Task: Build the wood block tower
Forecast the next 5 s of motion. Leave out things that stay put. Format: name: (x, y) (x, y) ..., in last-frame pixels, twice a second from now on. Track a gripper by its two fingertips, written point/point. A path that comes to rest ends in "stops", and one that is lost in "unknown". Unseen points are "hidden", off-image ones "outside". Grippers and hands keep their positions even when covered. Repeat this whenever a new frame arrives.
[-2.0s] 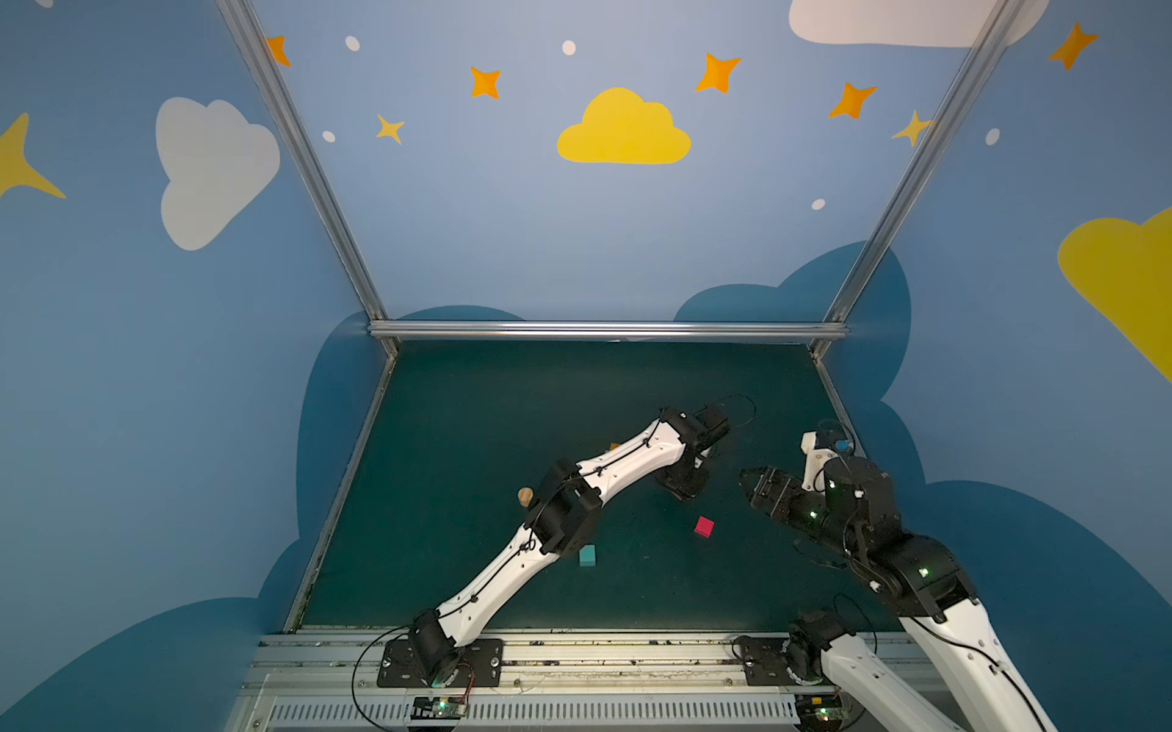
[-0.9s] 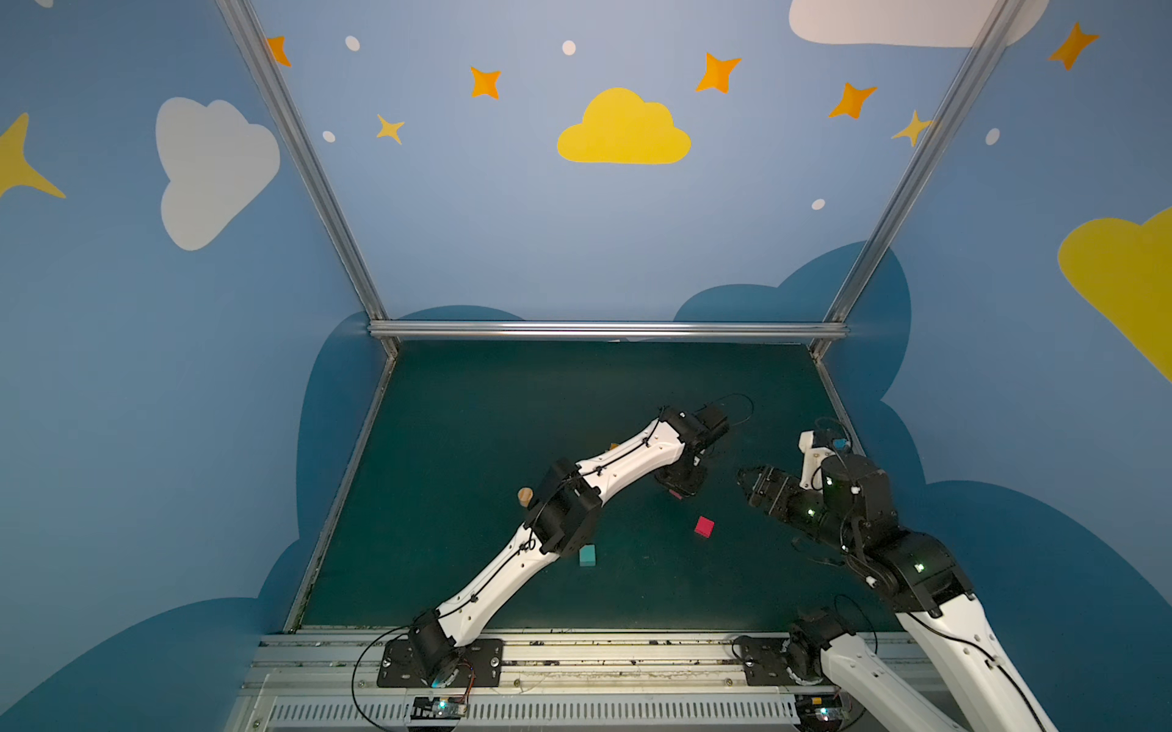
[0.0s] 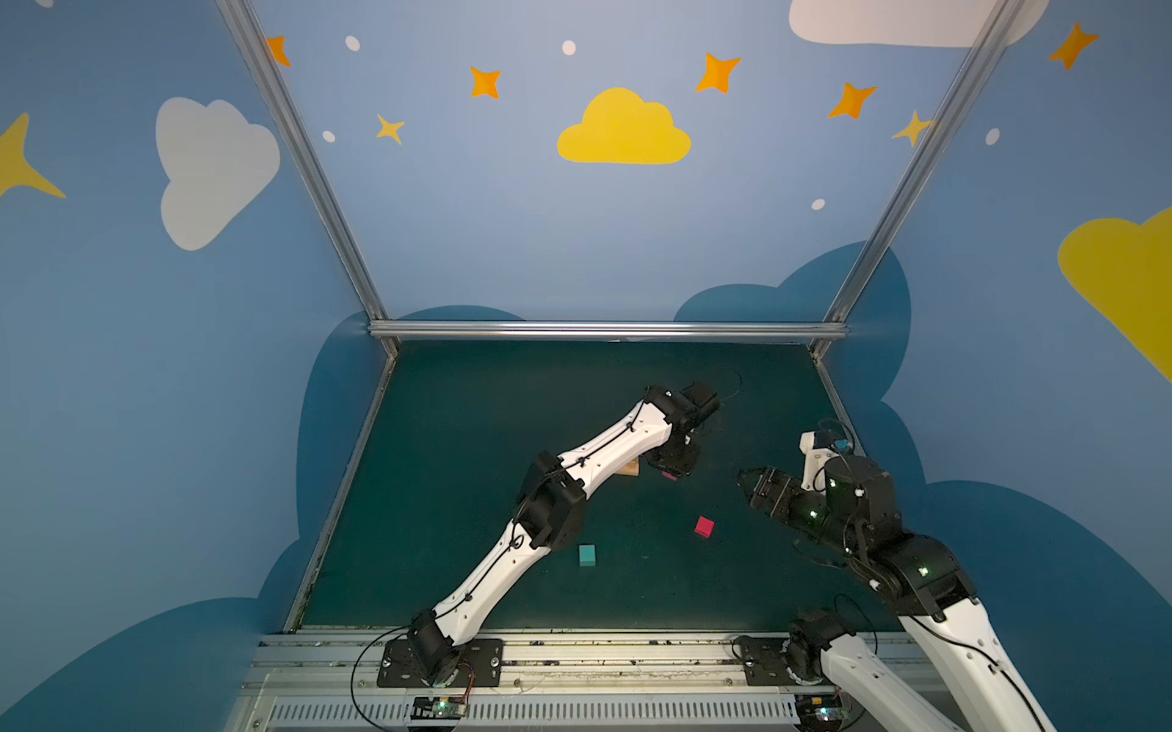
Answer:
magenta cube: (668, 472) (654, 437) (621, 435) (611, 434) (617, 440) stops
left gripper: (661, 468)/(678, 476) (645, 436)/(663, 439) (612, 433)/(630, 437) (602, 433)/(620, 436) (608, 438)/(626, 440) (608, 442)/(626, 444) (608, 445)/(627, 447) (609, 445)/(628, 447) (609, 445)/(629, 447) (606, 444)/(632, 446) (603, 437)/(633, 439)
right gripper: (740, 485)/(744, 472) (736, 483)/(740, 470) (722, 477)/(728, 464) (716, 474)/(722, 459) (718, 475)/(723, 460) (718, 476)/(723, 461) (718, 476)/(723, 461) (718, 476)/(723, 461) (716, 476)/(721, 461) (715, 479)/(721, 464) (707, 487)/(715, 471)

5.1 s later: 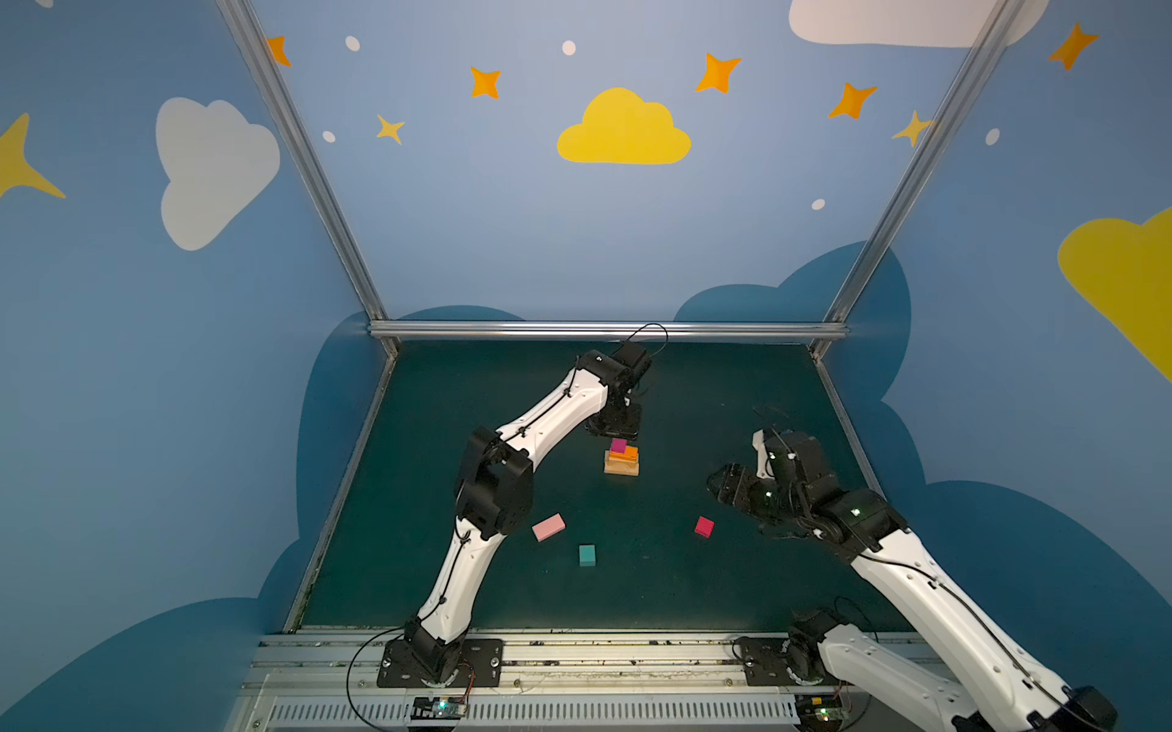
red cube: (703, 527) (703, 527) (703, 527) (704, 527) (705, 528) (704, 527) (697, 508) (669, 464) (646, 450) (639, 447) (634, 445)
left gripper: (603, 436)/(634, 437) (572, 420)/(603, 420) (540, 439)/(569, 438) (537, 441)/(566, 439) (537, 441)/(566, 439) (537, 441)/(566, 439) (536, 442)/(565, 440) (531, 447)/(560, 443) stops
right gripper: (705, 489)/(714, 472) (695, 517)/(719, 525) (691, 523)/(718, 532) (693, 524)/(717, 530) (695, 525)/(714, 528) (694, 524)/(713, 527) (688, 504)/(707, 508) (659, 461)/(678, 463) (636, 446)/(655, 448) (630, 443)/(648, 445) (624, 441)/(643, 443)

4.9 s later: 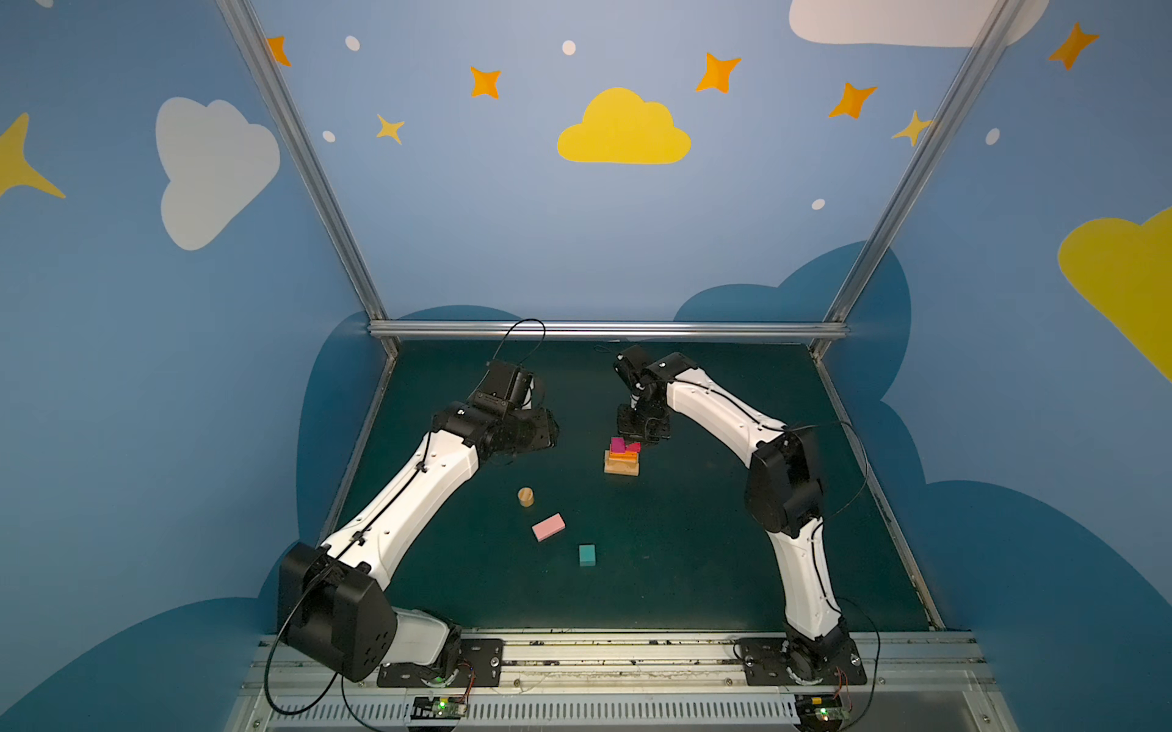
left gripper: (524, 448)/(553, 445) (524, 448)/(553, 445) (524, 448)/(553, 445) (524, 448)/(553, 445) (541, 446)/(561, 442) (558, 444)/(570, 439) stops

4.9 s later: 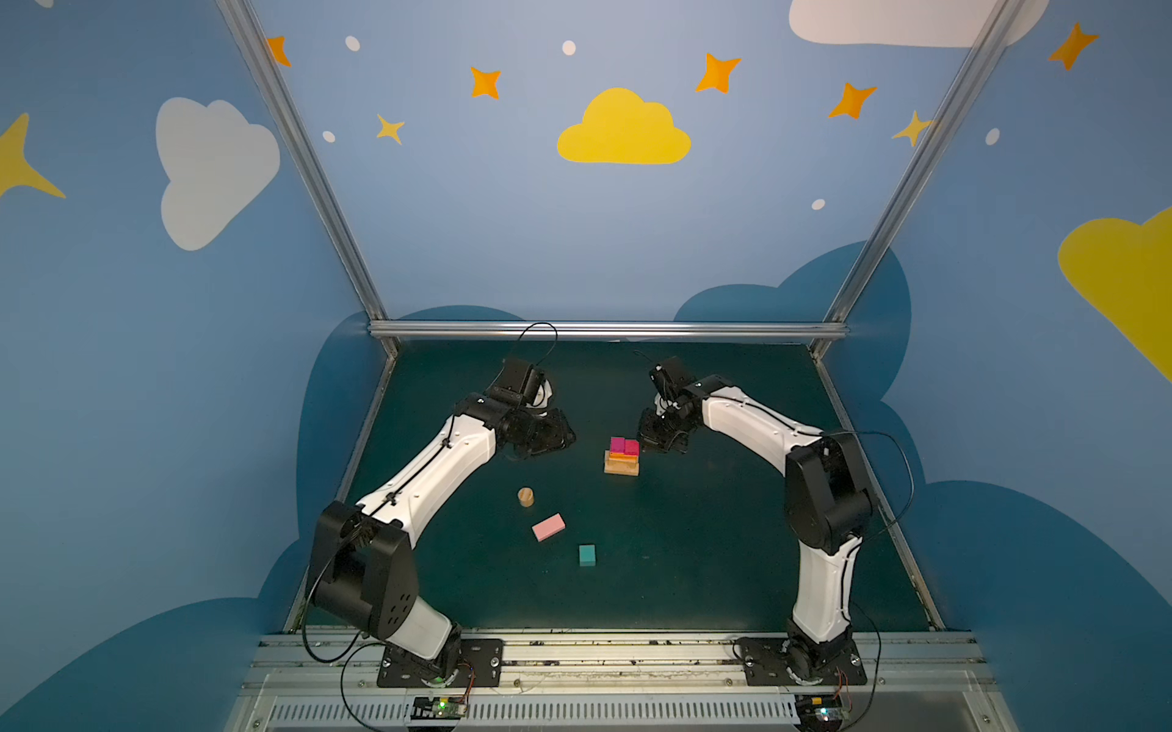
light pink rectangular block: (548, 527) (548, 527) (548, 527) (548, 527) (548, 527) (548, 527) (548, 527) (557, 496) (593, 441) (623, 437) (625, 439)
left gripper: (568, 443)/(573, 437) (551, 470)/(569, 459) (536, 517)/(565, 500) (531, 538)/(566, 518) (531, 538)/(566, 518) (533, 536)/(564, 519) (533, 536)/(564, 520) (542, 503)/(573, 490) (577, 442)/(610, 441) (606, 434)/(639, 438) (609, 437)/(642, 441)
right gripper: (639, 437)/(643, 443) (658, 443)/(663, 449) (681, 458)/(686, 464) (691, 463)/(696, 469) (694, 466)/(699, 472) (694, 467)/(700, 472) (694, 468)/(700, 474) (694, 468)/(700, 474) (707, 470)/(712, 476) (715, 473)/(721, 479) (717, 475)/(723, 480)

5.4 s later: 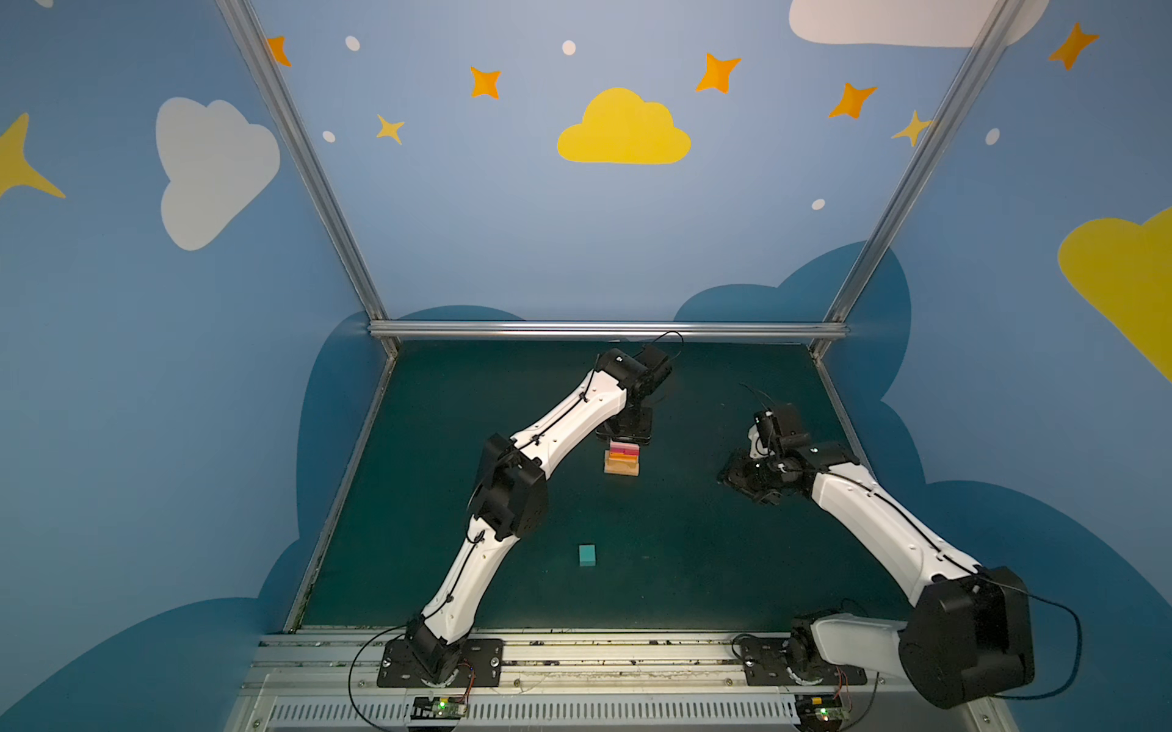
left gripper: (608, 439)/(641, 443) (608, 440)/(641, 444) (608, 439)/(641, 443) (608, 439)/(641, 443) (608, 441)/(641, 445) (606, 441)/(642, 445) (609, 437)/(645, 441) (611, 427)/(648, 431) (586, 428)/(620, 429) (568, 465)/(590, 458) (589, 469)/(598, 463)
right gripper: (718, 476)/(723, 481) (718, 476)/(723, 481) (718, 476)/(723, 481) (718, 476)/(723, 481) (718, 479)/(723, 485) (718, 479)/(723, 485) (718, 479)/(723, 485) (718, 479)/(724, 485) (708, 481)/(714, 486) (672, 483)/(678, 488) (656, 468)/(660, 474)

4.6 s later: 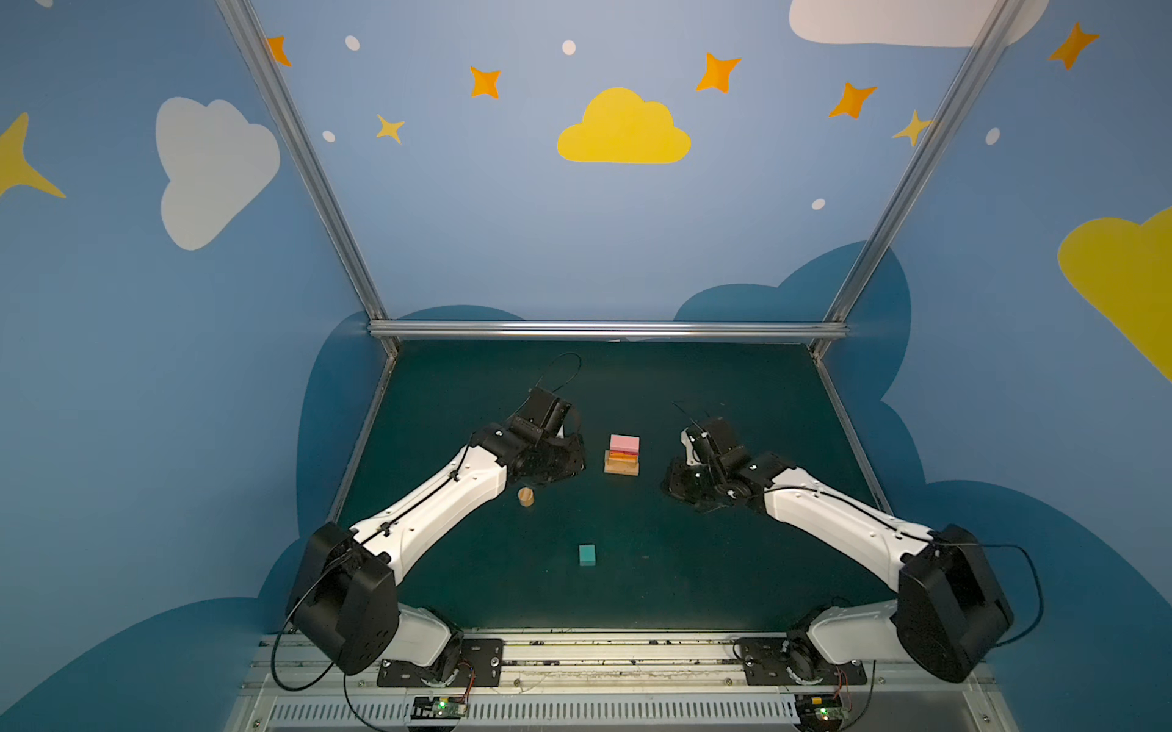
left gripper: (566, 476)/(584, 467) (597, 467)/(603, 461) (610, 465)/(616, 459) (624, 463)/(629, 458) stops
right gripper: (661, 483)/(667, 489) (654, 463)/(657, 468) (659, 457)/(663, 462) (664, 451)/(668, 456) stops

